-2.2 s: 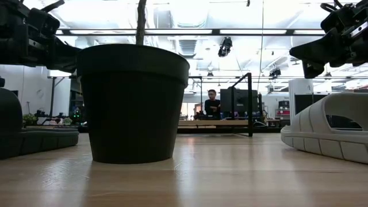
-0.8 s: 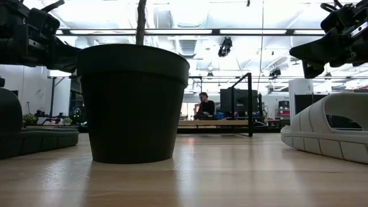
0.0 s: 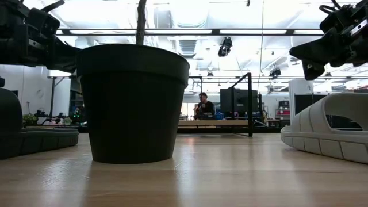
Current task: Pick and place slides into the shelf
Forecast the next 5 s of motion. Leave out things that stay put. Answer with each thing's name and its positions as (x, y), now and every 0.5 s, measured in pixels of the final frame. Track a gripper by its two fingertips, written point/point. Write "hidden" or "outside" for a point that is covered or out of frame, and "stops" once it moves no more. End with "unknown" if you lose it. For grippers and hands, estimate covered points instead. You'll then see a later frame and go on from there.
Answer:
robot's left gripper: (94, 60)/(94, 60) outside outside outside outside outside outside stops
robot's right gripper: (290, 52)/(290, 52) outside outside outside outside outside outside outside outside outside/(364, 94) (350, 108)/(333, 91)

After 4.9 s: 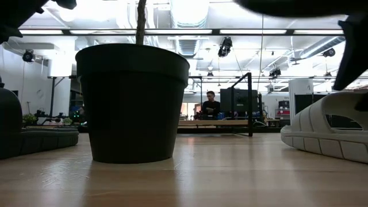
white slide sandal: (336, 129) (335, 127) (333, 126) (319, 87) (308, 24) (296, 23) (284, 22) (271, 24) (258, 27) (234, 42) (217, 59)
robot's right gripper: (353, 106)/(335, 89) (349, 113)/(337, 101) (342, 107)/(342, 107) (313, 70)/(312, 70) (301, 14)/(301, 14) (300, 12)/(300, 12) (277, 18)/(277, 18) (273, 22)/(273, 21) (255, 25)/(255, 25) (230, 34)/(230, 34) (218, 54)/(218, 54)

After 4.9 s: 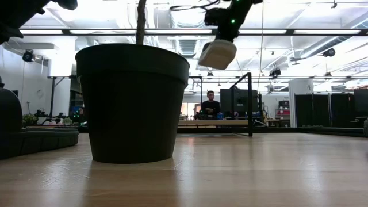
white slide sandal: (217, 55) (217, 74) (219, 88) (222, 98) (224, 104) (224, 106) (228, 109) (231, 111) stops
robot's right gripper: (219, 50)/(219, 50) (219, 69)/(219, 69) (218, 84)/(218, 84) (221, 92)/(221, 92) (224, 99)/(224, 99) (222, 98)/(222, 98) (229, 104)/(229, 104) (229, 105)/(229, 105) (230, 106)/(230, 105) (230, 106)/(230, 104) (231, 107)/(231, 102)

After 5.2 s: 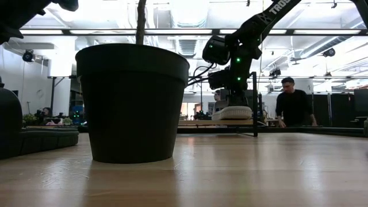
robot's right gripper: (231, 108)/(231, 101) (228, 104)/(228, 98) (222, 96)/(221, 89) (209, 80)/(210, 75) (212, 49)/(213, 45) (239, 3)/(242, 1) outside outside (247, 33)/(246, 34) (261, 32)/(259, 34) (290, 19)/(289, 21)

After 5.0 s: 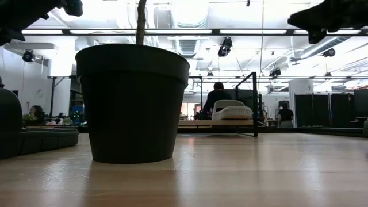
robot's left gripper: outside outside outside outside (89, 16)/(84, 8) (33, 67)/(27, 57) outside outside outside outside outside

